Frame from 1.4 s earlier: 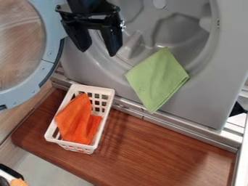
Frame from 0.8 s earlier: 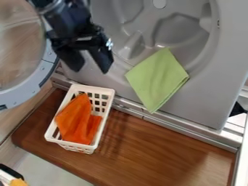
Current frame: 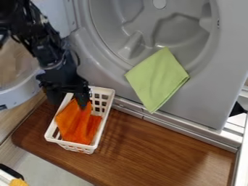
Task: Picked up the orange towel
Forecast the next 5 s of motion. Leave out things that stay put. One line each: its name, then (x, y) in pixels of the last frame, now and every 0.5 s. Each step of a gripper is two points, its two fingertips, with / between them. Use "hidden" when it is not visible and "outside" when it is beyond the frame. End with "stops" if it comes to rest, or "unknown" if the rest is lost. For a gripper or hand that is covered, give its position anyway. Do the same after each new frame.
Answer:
orange towel: (77, 121) (78, 122) (81, 125) (79, 123) (78, 122) (78, 123) (78, 123) (78, 123) (78, 123) (79, 124) (80, 125)
black robot gripper: (55, 104)/(83, 108) (61, 115)/(85, 122) (72, 122)/(83, 125) (76, 113)/(83, 115) (76, 109)/(84, 111) (70, 114)/(87, 117) (65, 118)/(90, 123) (55, 116)/(82, 121) (50, 113)/(78, 117) (57, 118)/(83, 123) (62, 125)/(88, 130)

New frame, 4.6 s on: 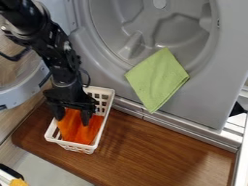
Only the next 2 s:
orange towel: (79, 124) (80, 125) (81, 125) (84, 124) (85, 118)
black robot gripper: (59, 120)/(86, 125) (63, 127)/(88, 132) (66, 135)/(93, 140) (78, 141)/(87, 143) (76, 124)/(81, 125)

